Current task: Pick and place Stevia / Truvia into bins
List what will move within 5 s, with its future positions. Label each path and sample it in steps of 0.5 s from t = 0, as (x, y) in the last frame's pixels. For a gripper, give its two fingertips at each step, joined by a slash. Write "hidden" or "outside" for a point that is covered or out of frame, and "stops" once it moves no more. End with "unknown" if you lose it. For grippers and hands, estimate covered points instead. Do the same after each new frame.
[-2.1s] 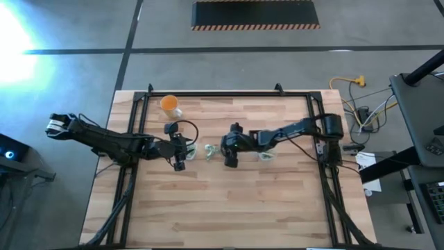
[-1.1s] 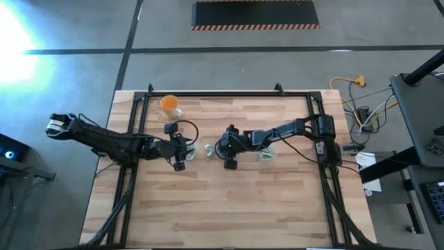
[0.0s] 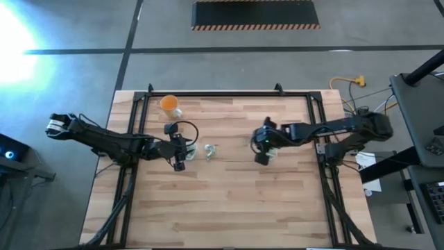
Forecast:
green and white sweetener packet: (248, 142) (256, 145) (263, 148) stops
robot's left gripper: (192, 140)/(193, 148) (192, 141)/(193, 148) (192, 141)/(194, 148) (201, 147)/(201, 154) (210, 147)/(210, 154) (210, 151)/(209, 158) (209, 154)/(208, 157) (208, 151)/(208, 151) (208, 147)/(208, 147) (199, 148)/(199, 148) (187, 153)/(187, 153)
robot's right gripper: (253, 144)/(253, 144) (267, 149)/(267, 149) (268, 152)/(269, 149) (263, 148)/(264, 144) stops

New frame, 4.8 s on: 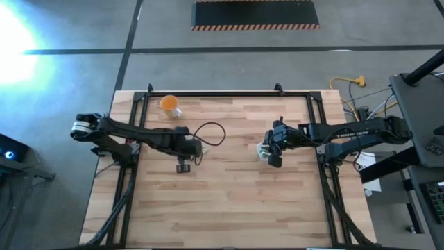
robot's left gripper: (190, 151)/(190, 151) (185, 154)/(185, 154) (186, 151)/(186, 153) (188, 146)/(189, 153) (200, 140)/(201, 147) (204, 139)/(204, 145) (205, 142)/(204, 148) (204, 144)/(204, 149) (203, 145)/(203, 146) (210, 143)/(210, 143) (200, 138)/(200, 138)

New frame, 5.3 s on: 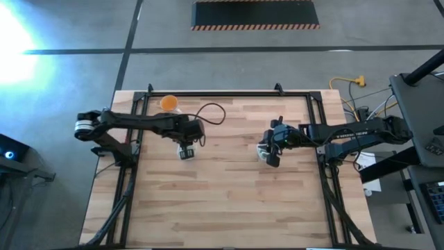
robot's left gripper: (190, 139)/(190, 139) (190, 145)/(190, 145) (190, 142)/(191, 148) (191, 136)/(192, 144) (197, 125)/(199, 135) (182, 121)/(185, 130) (178, 126)/(180, 135) (173, 128)/(175, 137) (171, 129)/(173, 138) (171, 131)/(173, 139) (174, 137)/(175, 146)
robot's right gripper: (259, 147)/(259, 144) (258, 146)/(259, 144) (258, 147)/(259, 145) (256, 145)/(256, 143) (252, 142)/(252, 139) (265, 134)/(265, 132) (274, 132)/(274, 130) (276, 138)/(276, 135) (285, 138)/(286, 135) (287, 140)/(287, 138) (282, 145)/(282, 143)

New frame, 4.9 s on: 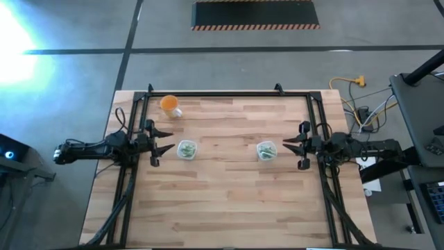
robot's left gripper: (174, 135)/(175, 144) (175, 140)/(176, 150) (176, 145)/(175, 154) stops
robot's right gripper: (282, 144)/(283, 142) (282, 146)/(282, 143) (282, 145)/(282, 143) (282, 145)/(282, 143) (281, 146)/(281, 144) (279, 149)/(279, 147) (285, 155)/(284, 152) stops

